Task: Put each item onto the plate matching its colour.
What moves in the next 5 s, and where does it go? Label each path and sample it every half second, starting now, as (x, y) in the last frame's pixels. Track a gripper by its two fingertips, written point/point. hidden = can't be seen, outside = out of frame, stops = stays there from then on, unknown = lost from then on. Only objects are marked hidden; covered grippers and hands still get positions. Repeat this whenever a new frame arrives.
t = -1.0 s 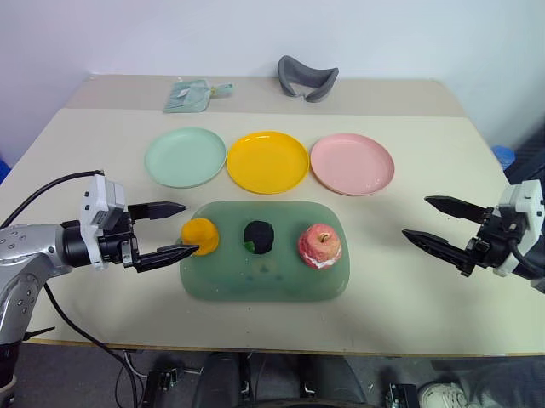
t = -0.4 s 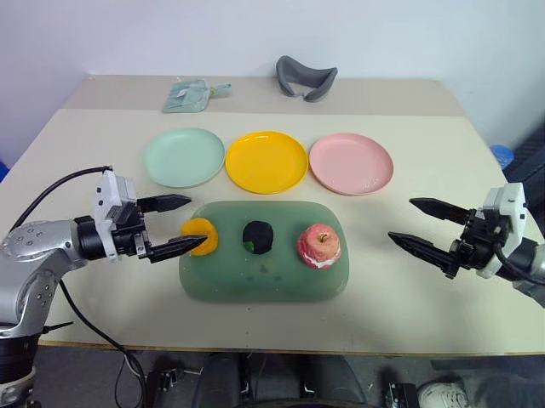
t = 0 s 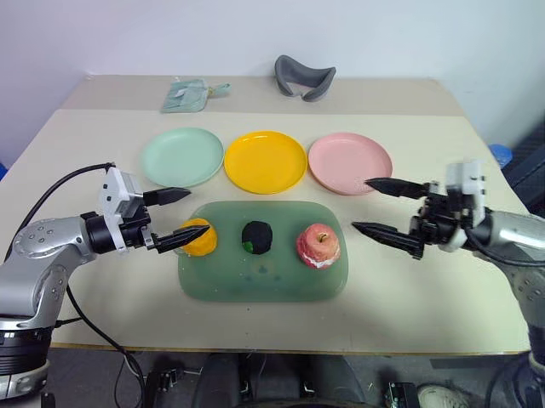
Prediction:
yellow clay lump: (199, 236) (199, 236) (199, 236) (203, 238) (199, 163) (217, 137) (246, 144) (254, 154) stops
left gripper: (192, 192)/(210, 226) (191, 201)/(211, 231) (192, 214)/(210, 246) (198, 222)/(216, 247) (187, 156)/(217, 169) (205, 132)/(235, 139) (237, 138)/(264, 146) (243, 142)/(275, 159) (247, 177)/(262, 209) (250, 193)/(261, 220) (253, 209)/(260, 230)
right gripper: (364, 181)/(351, 224) (310, 194)/(311, 239) (303, 185)/(302, 230) (305, 184)/(303, 229) (317, 150)/(298, 186) (347, 145)/(320, 175) (347, 142)/(319, 172) (351, 158)/(325, 188) (366, 197)/(346, 232) (365, 202)/(347, 240) (365, 207)/(348, 248)

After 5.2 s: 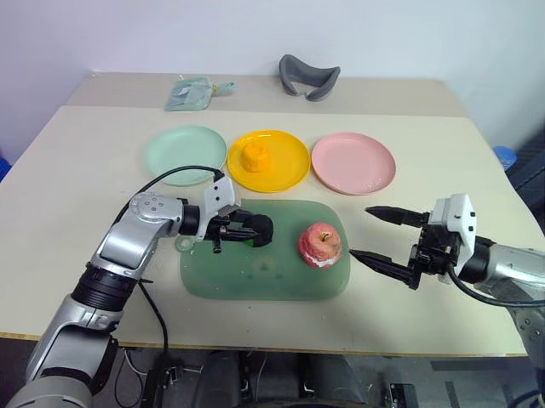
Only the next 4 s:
dark toy mangosteen with green leaves: (258, 231) (224, 164) (192, 148) (165, 155) (156, 158) (157, 157) (157, 157) (154, 158) (149, 159)
red apple: (319, 246) (319, 246) (319, 246) (319, 246) (319, 246) (318, 244) (317, 241) (334, 181) (347, 156)
left gripper: (254, 216)/(260, 234) (214, 156)/(229, 165) (181, 141)/(200, 147) (190, 132)/(219, 143) (225, 167)/(243, 197) (234, 201)/(239, 244) (224, 213)/(226, 258) (232, 172)/(252, 204) (238, 166)/(264, 194)
right gripper: (364, 209)/(348, 251) (326, 164)/(309, 207) (306, 144)/(285, 183) (313, 159)/(292, 196) (320, 197)/(305, 234) (318, 216)/(306, 250) (316, 218)/(305, 247) (339, 163)/(319, 182) (355, 140)/(332, 153)

